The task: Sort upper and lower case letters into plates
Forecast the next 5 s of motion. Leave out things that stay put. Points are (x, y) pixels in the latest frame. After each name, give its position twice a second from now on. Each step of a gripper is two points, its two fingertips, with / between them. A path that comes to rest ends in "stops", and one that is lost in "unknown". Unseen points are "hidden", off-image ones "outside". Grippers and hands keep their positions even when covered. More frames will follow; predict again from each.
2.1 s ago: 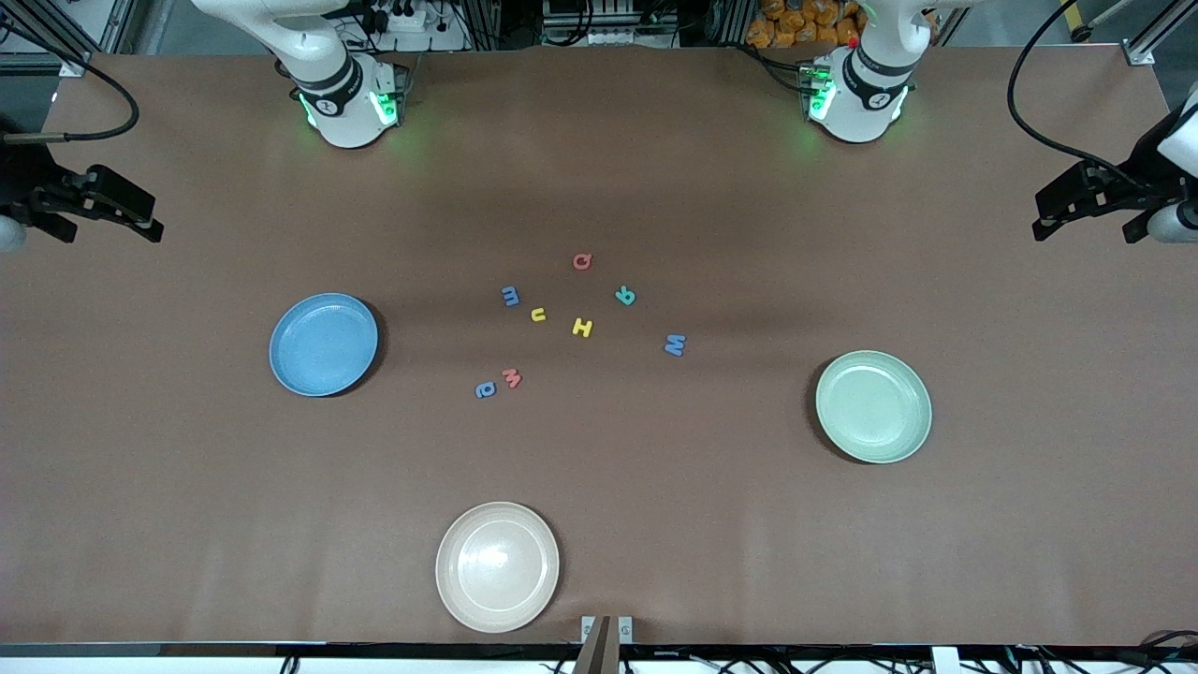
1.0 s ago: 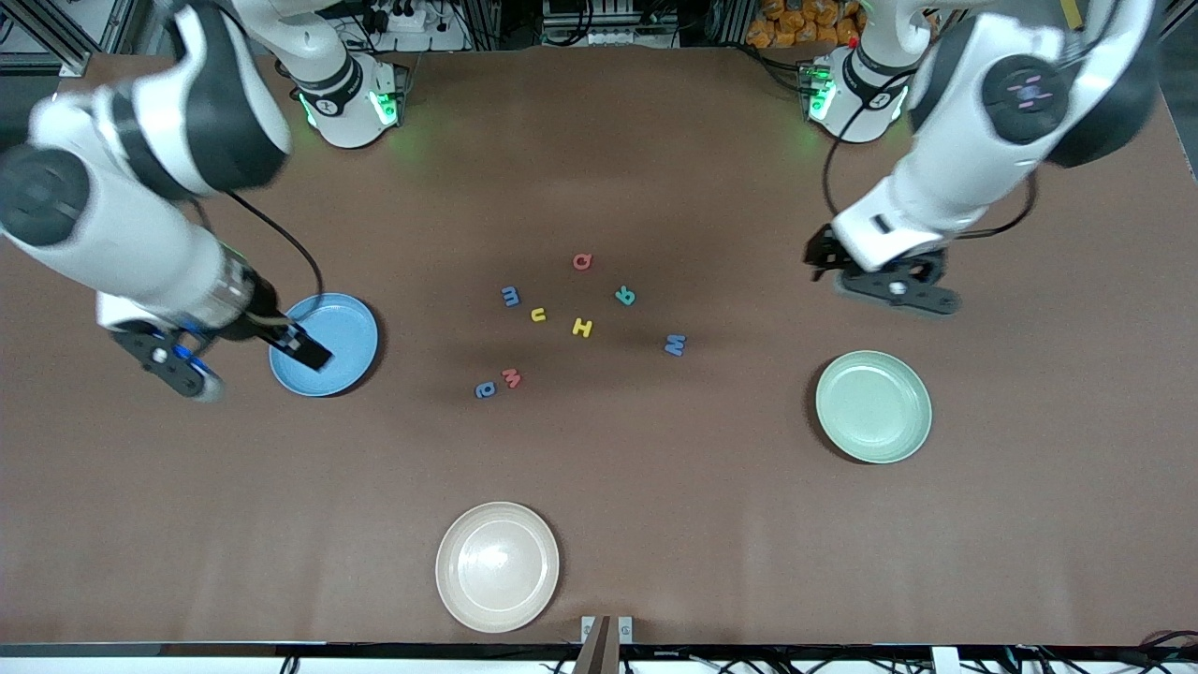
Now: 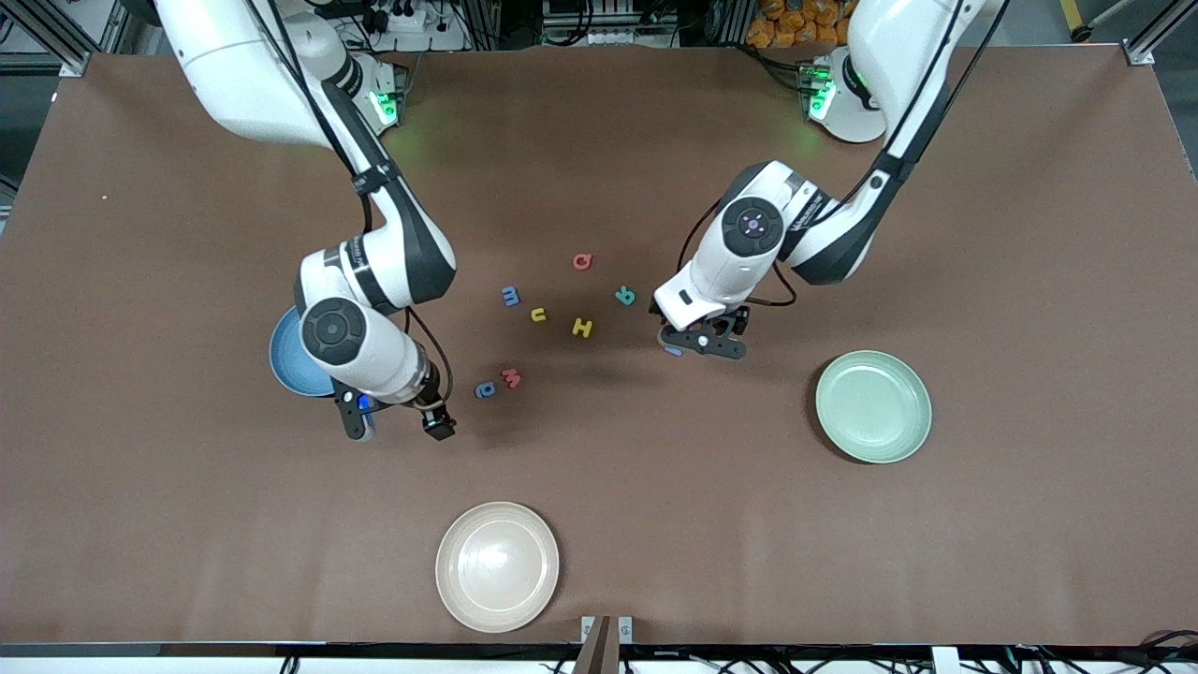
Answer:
blue letter M: (676, 344) (676, 344) hidden hidden hidden hidden hidden hidden (867, 399) stops
blue letter g: (485, 389) (485, 389) (485, 389) hidden hidden hidden hidden hidden (335, 348) (335, 348) hidden
robot's left gripper: (665, 322)/(715, 333) (650, 323)/(698, 328) (652, 333)/(699, 337) (662, 340)/(696, 343) (672, 349)/(690, 350) (772, 376)/(792, 376) (864, 380)/(884, 380) (848, 385)/(890, 386) (736, 360)/(786, 349) (635, 314)/(678, 292) (600, 308)/(640, 284)
robot's right gripper: (433, 375)/(450, 423) (468, 372)/(484, 418) (473, 372)/(488, 417) (481, 367)/(495, 409) (485, 378)/(493, 401) (485, 379)/(490, 392) (432, 364)/(440, 376) (329, 342)/(341, 352) (306, 335)/(324, 345) (303, 332)/(341, 366) (384, 352)/(408, 398)

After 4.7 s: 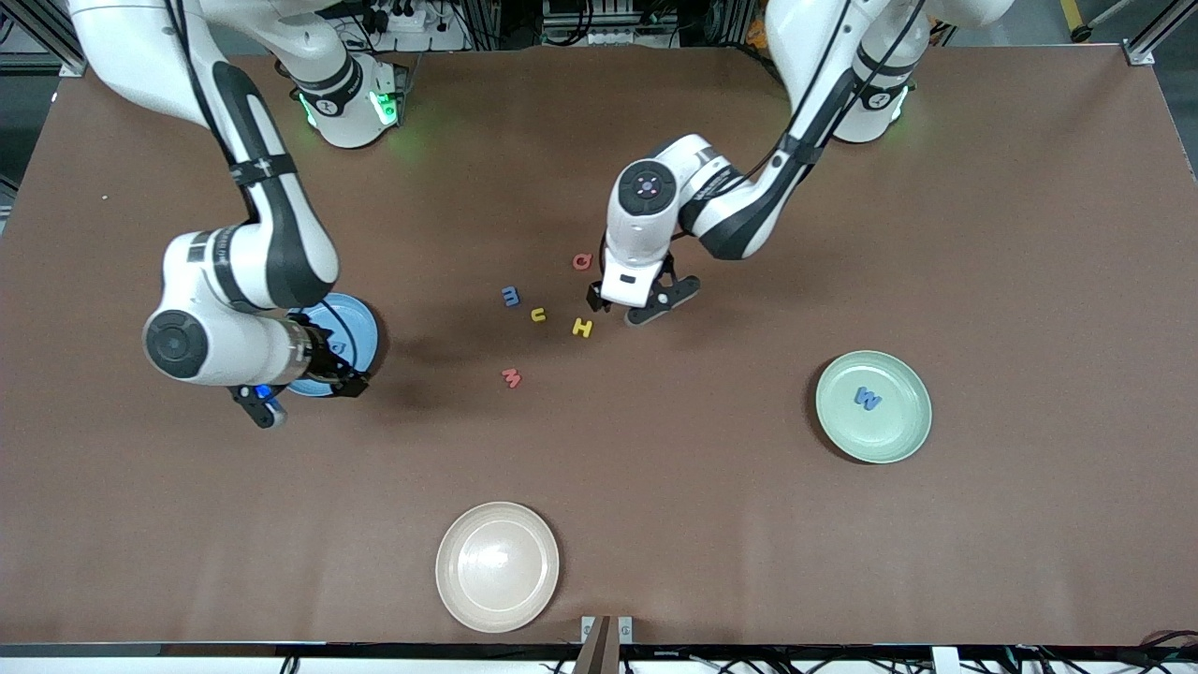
robot's left gripper: (605, 308)/(647, 284) (602, 307)/(641, 283) (607, 308)/(644, 285) (613, 307)/(635, 293) (631, 321)/(643, 313) (720, 356)/(734, 349) (843, 384)/(858, 380) (863, 395)/(878, 391) (799, 400)/(844, 391) (715, 375)/(767, 374) (698, 368)/(750, 373)
robot's right gripper: (335, 338)/(368, 377) (411, 363)/(430, 412) (454, 387)/(457, 439) (458, 386)/(482, 430) (454, 394)/(500, 409) (467, 390)/(518, 385) (473, 405)/(519, 382) (482, 409)/(522, 380) (498, 397)/(536, 367) (494, 390)/(533, 363) (494, 385)/(530, 361)

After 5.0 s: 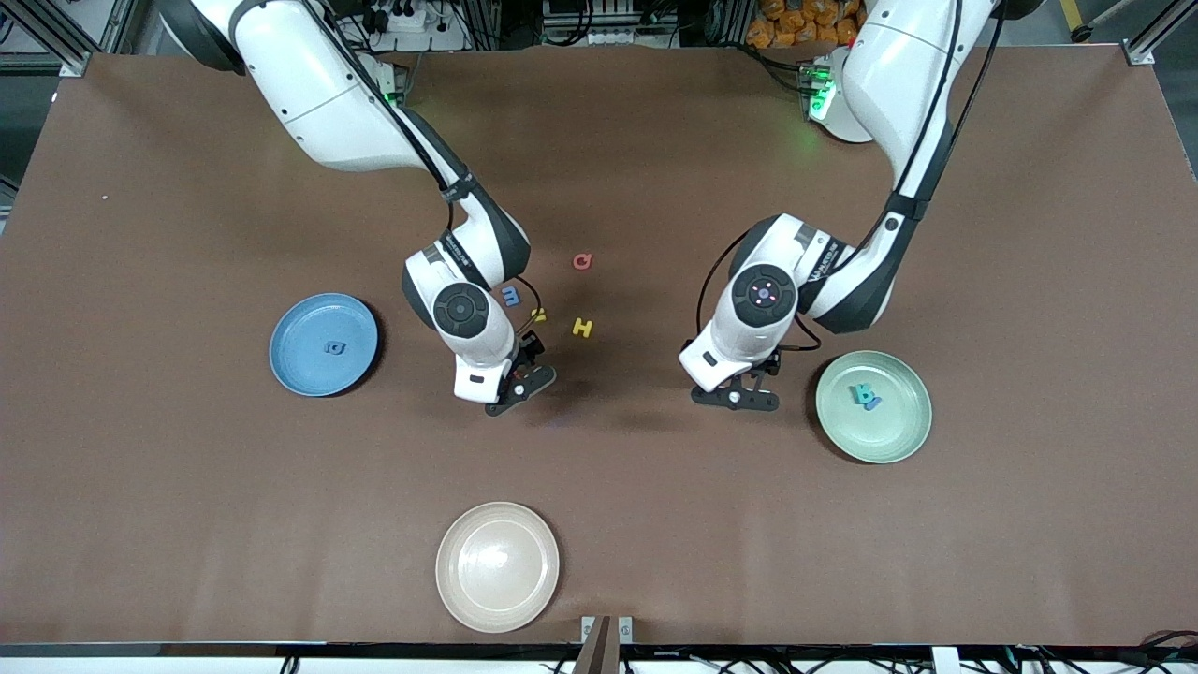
red letter w: hidden hidden hidden hidden (346, 380) (342, 359) (352, 354) (354, 354) (354, 354) hidden hidden
yellow letter H: (582, 328) (582, 328) (582, 328) (582, 328) hidden (582, 328) (582, 328) (582, 328) hidden hidden (653, 373)
robot's left gripper: (698, 368)/(750, 373) (680, 354)/(729, 364) (646, 330)/(693, 345) (617, 323)/(661, 341) (581, 314)/(625, 331) (573, 323)/(613, 336) (574, 325)/(612, 334) (573, 324)/(610, 333) (573, 323)/(603, 331) (580, 333)/(596, 337) (691, 378)/(710, 379)
robot's right gripper: (494, 385)/(530, 361) (502, 378)/(520, 367) (503, 374)/(514, 366) (476, 375)/(488, 367) (366, 373)/(378, 364) (326, 350)/(338, 342) (305, 352)/(333, 333) (266, 372)/(312, 343) (256, 362)/(303, 331) (334, 348)/(380, 320) (415, 336)/(460, 310)

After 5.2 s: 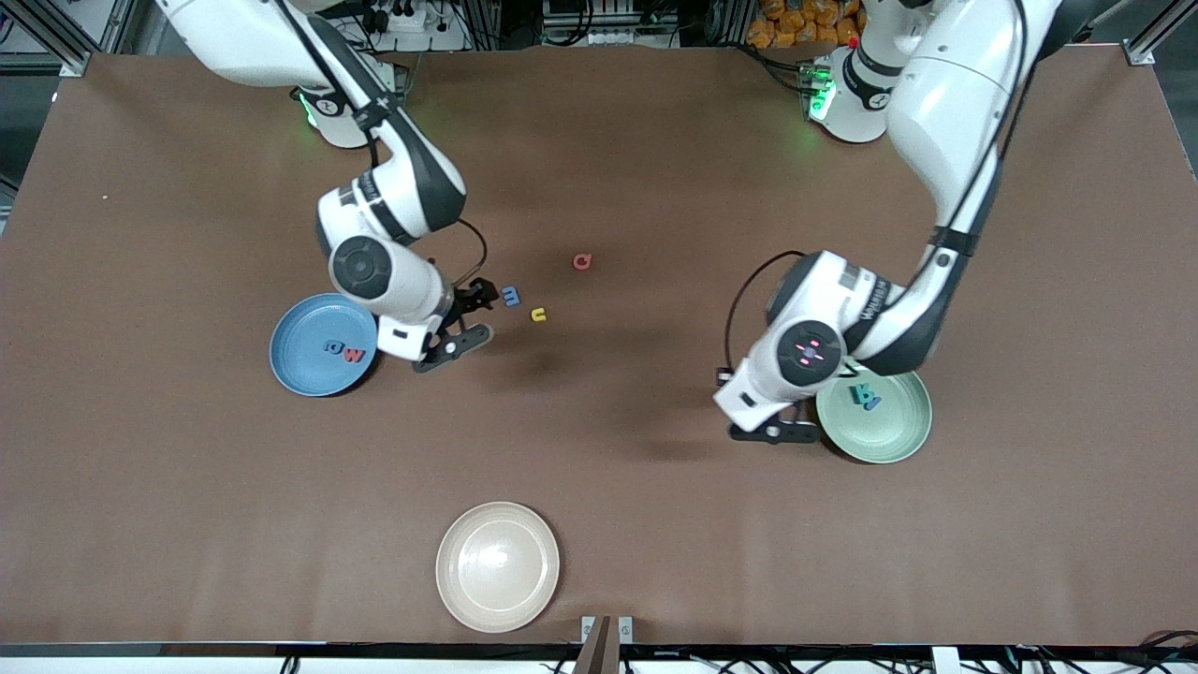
blue lowercase letter m: (509, 296) hidden hidden hidden hidden hidden hidden hidden hidden (310, 339) (307, 341)
robot's left gripper: (742, 385)/(761, 386) (850, 397)/(869, 396) (848, 399)/(887, 397) (769, 380)/(822, 376) (699, 356)/(752, 349) (665, 347)/(717, 337) (647, 350)/(697, 343) (632, 336)/(684, 337) (585, 299)/(634, 315) (554, 266)/(596, 287) (556, 264)/(595, 286)
robot's right gripper: (443, 329)/(488, 305) (494, 305)/(535, 280) (492, 301)/(533, 281) (493, 301)/(534, 282) (497, 301)/(528, 286) (508, 297)/(523, 290) (509, 302)/(522, 297) (449, 308)/(463, 302) (321, 323)/(335, 317) (302, 332)/(319, 326) (287, 348)/(334, 331)

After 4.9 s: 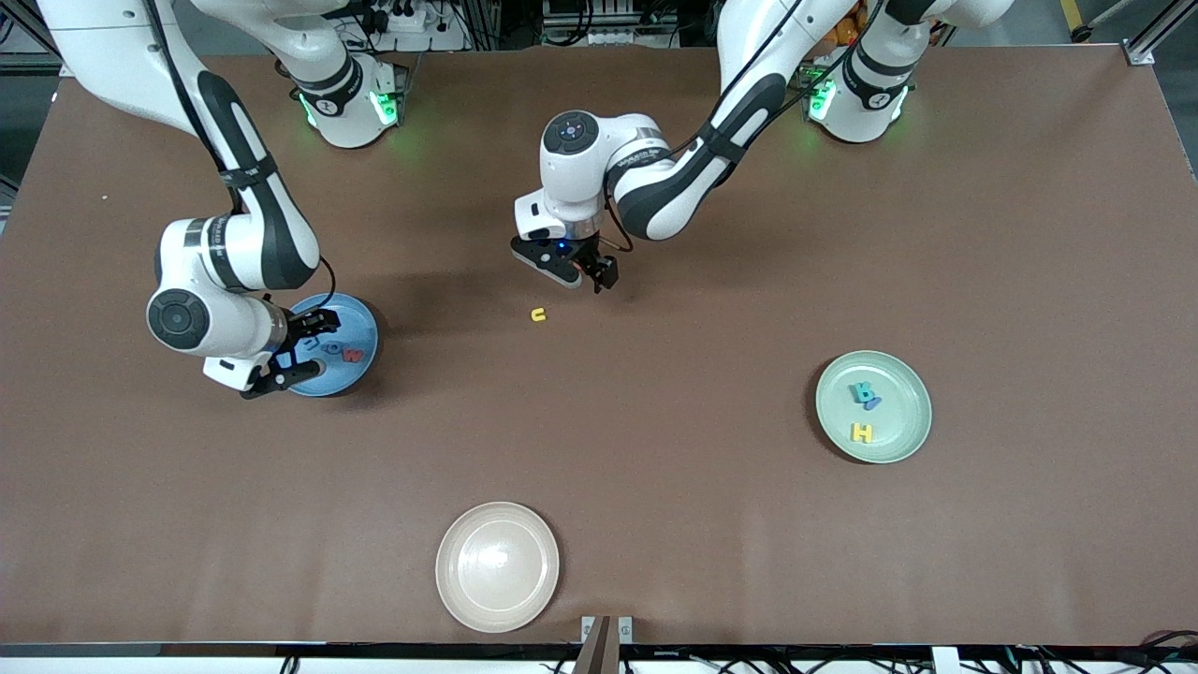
robot's left gripper: (556, 266)/(596, 288) (548, 256)/(586, 277) (555, 254)/(591, 273) (565, 255)/(595, 271) (571, 258)/(595, 271) (577, 262)/(592, 269) (646, 313)/(664, 316) (772, 368)/(792, 368) (857, 385)/(878, 385) (865, 396)/(902, 396) (884, 398)/(948, 399)
robot's right gripper: (290, 343)/(331, 328) (308, 350)/(357, 339) (344, 344)/(395, 345) (330, 352)/(380, 355) (329, 357)/(380, 360) (333, 348)/(383, 352) (399, 334)/(448, 350) (493, 309)/(529, 340) (516, 302)/(537, 343) (529, 294)/(547, 335) (534, 287)/(552, 326)

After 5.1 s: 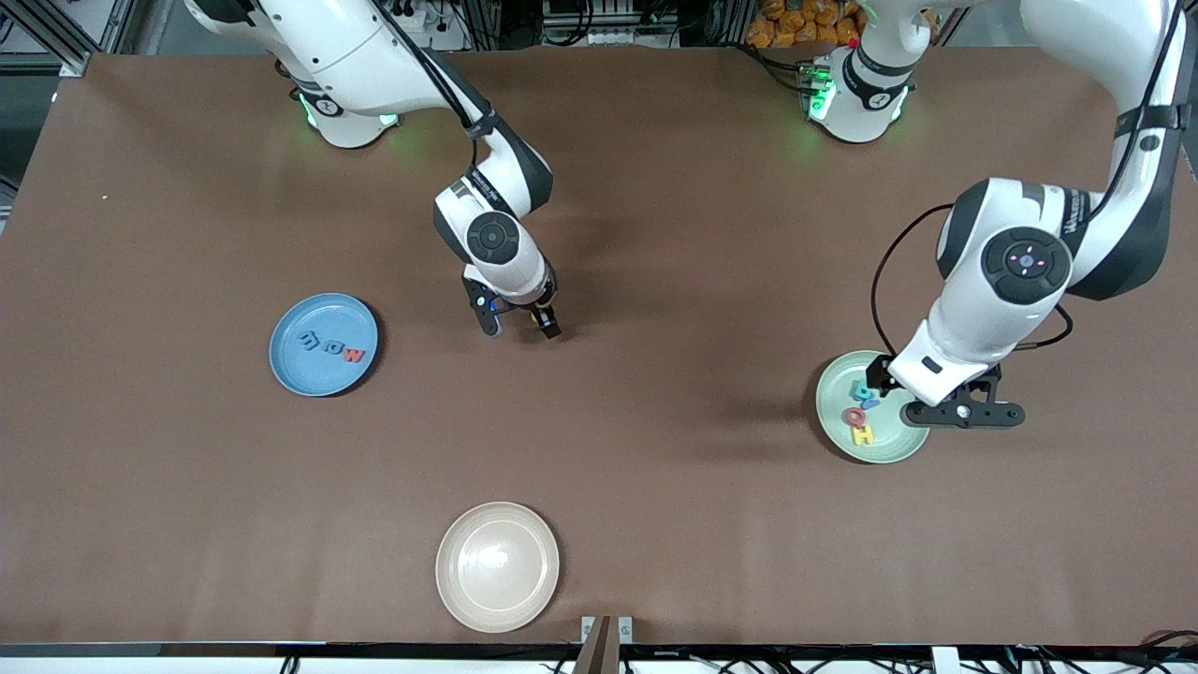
robot's left gripper: (885, 393)/(950, 394) (909, 373)/(981, 371) (944, 356)/(1020, 357) (991, 312)/(1071, 309) (1007, 276)/(1087, 271) (1019, 264)/(1095, 258) (1031, 259)/(1107, 252) (1032, 257)/(1110, 249) (1055, 257)/(1134, 246) (1049, 254)/(1128, 244) (1038, 257)/(1117, 249)
robot's right gripper: (535, 288)/(552, 326) (538, 294)/(551, 324) (535, 296)/(548, 327) (531, 297)/(545, 329) (531, 297)/(544, 328) (532, 300)/(543, 325) (532, 301)/(541, 323) (533, 303)/(541, 321) (533, 308)/(539, 319) (529, 312)/(535, 323) (457, 313)/(467, 323)

